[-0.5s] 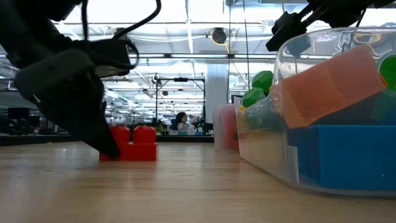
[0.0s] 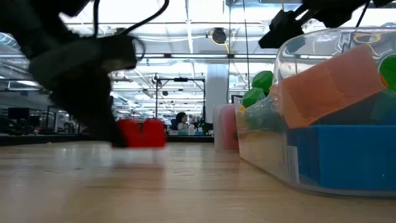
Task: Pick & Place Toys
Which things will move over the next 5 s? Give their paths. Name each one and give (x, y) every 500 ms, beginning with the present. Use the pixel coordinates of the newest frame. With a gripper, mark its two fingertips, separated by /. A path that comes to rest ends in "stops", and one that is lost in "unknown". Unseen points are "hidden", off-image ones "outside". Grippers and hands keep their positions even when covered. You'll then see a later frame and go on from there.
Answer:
red building block: (139, 134) (169, 107) (198, 80) (222, 59) hidden hidden hidden hidden hidden hidden hidden
green building block: (262, 96) (262, 96) (262, 96) (263, 96) (265, 97) (264, 102) (262, 107) stops
robot's left gripper: (124, 147)/(124, 146) (193, 57)/(196, 46) (195, 63)/(198, 53) (194, 68)/(200, 42) (195, 69)/(197, 32) (162, 24)/outside (103, 29)/(88, 3) (107, 69)/(96, 51) stops
robot's right gripper: (291, 21)/(257, 54) (228, 33)/(220, 54) (207, 44)/(203, 59) (237, 54)/(233, 61) (308, 63)/(291, 76) (323, 2)/(292, 29) outside/(314, 2) (315, 48)/(301, 62) (320, 54)/(304, 67) stops

